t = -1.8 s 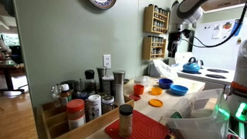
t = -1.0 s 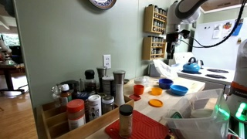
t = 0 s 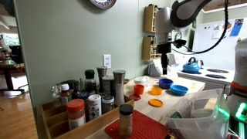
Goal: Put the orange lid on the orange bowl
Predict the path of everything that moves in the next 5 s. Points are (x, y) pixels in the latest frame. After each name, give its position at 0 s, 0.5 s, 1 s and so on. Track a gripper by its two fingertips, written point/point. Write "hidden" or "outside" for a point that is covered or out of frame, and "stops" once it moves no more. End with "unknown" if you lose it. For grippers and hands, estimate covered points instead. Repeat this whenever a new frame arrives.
gripper: (165, 72)/(165, 74) (163, 80)/(165, 84) (162, 91)/(163, 97) (161, 92)/(161, 98) (158, 94)/(155, 101) (158, 97)/(155, 104) (157, 99)/(154, 106) (157, 100)/(154, 106) (157, 100)/(154, 106) (157, 99)/(153, 105) (156, 98)/(153, 104)

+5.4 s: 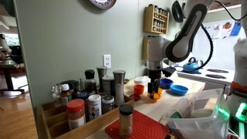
orange lid: (154, 95) (155, 91) (157, 87) (158, 86) (158, 87) stops
gripper: (156, 93)/(152, 98) (158, 86)/(153, 89) (159, 83)/(154, 86) (160, 84)/(155, 88) (161, 86)/(155, 89) (160, 87)/(154, 90) stops

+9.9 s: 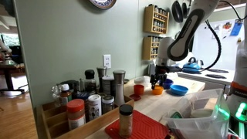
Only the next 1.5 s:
gripper: (160, 88)/(153, 89) (160, 87)/(153, 89) (160, 87)/(153, 89) (160, 82)/(153, 84)

